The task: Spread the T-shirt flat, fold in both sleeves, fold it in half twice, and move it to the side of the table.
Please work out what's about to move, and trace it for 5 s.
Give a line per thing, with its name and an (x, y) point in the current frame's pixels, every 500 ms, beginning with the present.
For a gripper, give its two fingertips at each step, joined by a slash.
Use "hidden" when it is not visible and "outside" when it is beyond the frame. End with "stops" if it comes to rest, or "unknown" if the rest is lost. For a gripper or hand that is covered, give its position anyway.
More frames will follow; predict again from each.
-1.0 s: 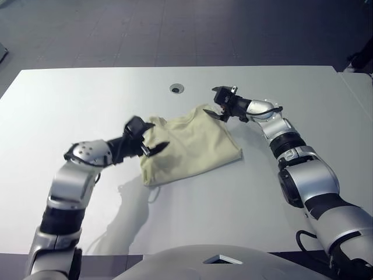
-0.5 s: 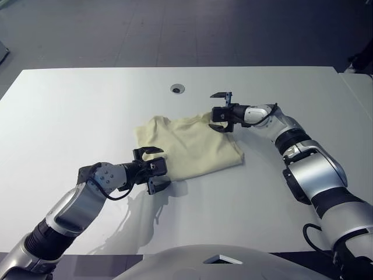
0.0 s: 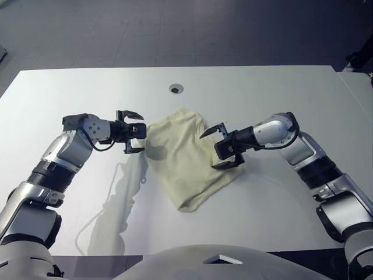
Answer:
pale yellow T-shirt: (189, 159) (189, 159) (189, 159) (199, 148) (199, 148) (199, 148) (199, 148) (198, 150) (195, 154) (194, 159) (194, 164)
left gripper: (144, 119)/(145, 149) (138, 110)/(148, 139) (145, 107)/(161, 135) (147, 106)/(165, 135) (159, 141)/(174, 172) (174, 171)/(176, 205) (182, 175)/(183, 196) (181, 185)/(181, 193) (175, 194)/(175, 197) (173, 199)/(173, 202) (172, 204)/(172, 207)
right gripper: (199, 138)/(212, 167) (199, 102)/(198, 132) (205, 93)/(196, 120) (229, 91)/(217, 114) (259, 114)/(242, 140) (254, 124)/(248, 160) (247, 126)/(244, 162) (240, 142)/(243, 176) (234, 163)/(242, 194) (232, 174)/(240, 197) (231, 183)/(237, 198)

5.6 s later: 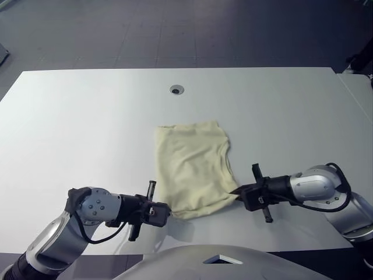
pale yellow T-shirt: (194, 170) (198, 171) (201, 169) (201, 159) (200, 151) (203, 147) (207, 144) (211, 140) (247, 132) (276, 131) (276, 131)
left gripper: (171, 209)/(171, 212) (170, 195)/(170, 199) (167, 173)/(167, 178) (173, 138)/(174, 141) (174, 126)/(175, 128) (161, 107)/(172, 112) (145, 85)/(169, 93) (129, 64)/(167, 74) (105, 66)/(149, 70) (76, 71)/(128, 69) (91, 87)/(138, 86)
right gripper: (230, 193)/(234, 198) (234, 177)/(237, 184) (234, 156)/(235, 165) (229, 145)/(228, 150) (224, 139)/(224, 142) (218, 134)/(215, 142) (212, 130)/(206, 144) (206, 126)/(196, 146) (250, 111)/(223, 121) (282, 102)/(240, 104) (272, 98)/(228, 101)

